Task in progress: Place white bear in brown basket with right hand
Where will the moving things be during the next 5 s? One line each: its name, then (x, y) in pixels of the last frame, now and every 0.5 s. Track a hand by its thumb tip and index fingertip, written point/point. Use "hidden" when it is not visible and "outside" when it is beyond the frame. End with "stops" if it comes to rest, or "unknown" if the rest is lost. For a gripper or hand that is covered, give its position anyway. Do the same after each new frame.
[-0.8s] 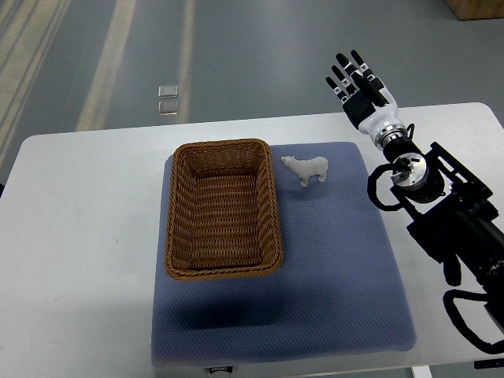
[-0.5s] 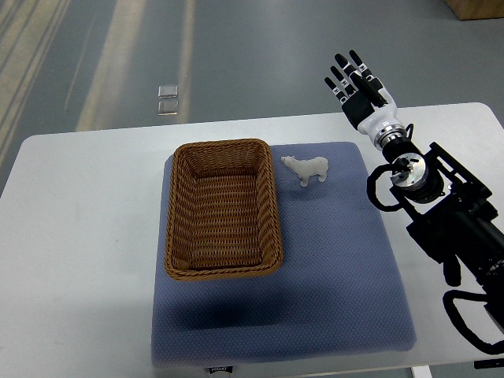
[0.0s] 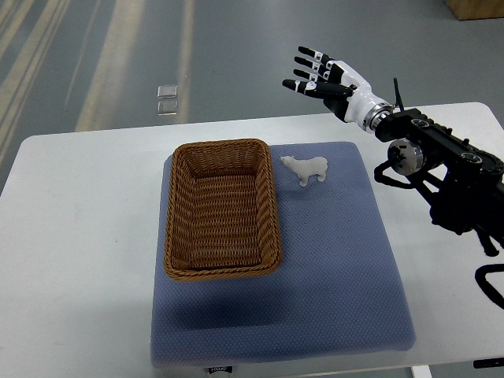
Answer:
white toy bear: (306, 169) (306, 169) (306, 169) (306, 169) (307, 168) (311, 134) (303, 99) (269, 135) (235, 172) (220, 196) (219, 200)
black and white robot hand: (284, 83)/(299, 49) (301, 126)/(292, 88) (310, 162)/(287, 123) (306, 180)/(286, 145) (304, 182)/(292, 153) (309, 147)/(302, 119) (302, 113)/(294, 82) (268, 149)/(260, 119) (233, 185)/(226, 156) (223, 210)/(206, 179) (234, 147)/(225, 107)

